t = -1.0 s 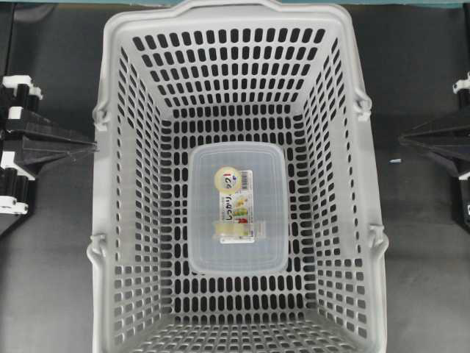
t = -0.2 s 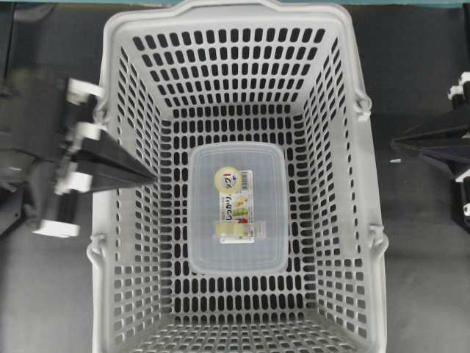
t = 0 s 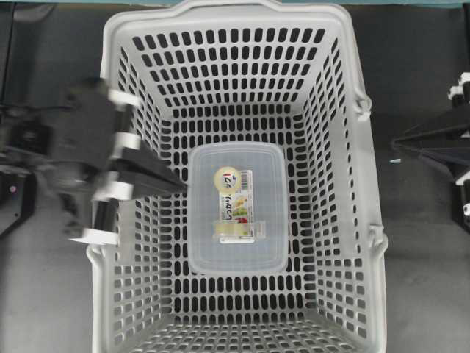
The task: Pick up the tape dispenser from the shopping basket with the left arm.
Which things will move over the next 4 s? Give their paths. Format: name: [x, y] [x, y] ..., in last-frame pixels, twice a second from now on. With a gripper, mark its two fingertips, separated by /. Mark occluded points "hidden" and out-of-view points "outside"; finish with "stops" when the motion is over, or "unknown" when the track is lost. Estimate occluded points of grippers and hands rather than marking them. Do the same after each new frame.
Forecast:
clear tape dispenser with yellowish tape: [239, 230] [239, 230] [239, 229] [239, 227] [239, 224] [239, 215] [238, 207] stops
left gripper: [187, 186]/[186, 190] [224, 195]/[223, 223] [236, 199]/[234, 254] [235, 209]/[233, 243] [234, 214]/[232, 234] [233, 205]/[232, 227] [233, 196]/[231, 221] stops
right gripper: [392, 140]/[392, 143] [390, 122]/[394, 163] [393, 120]/[398, 163] [396, 120]/[401, 163] [398, 120]/[403, 163] stops

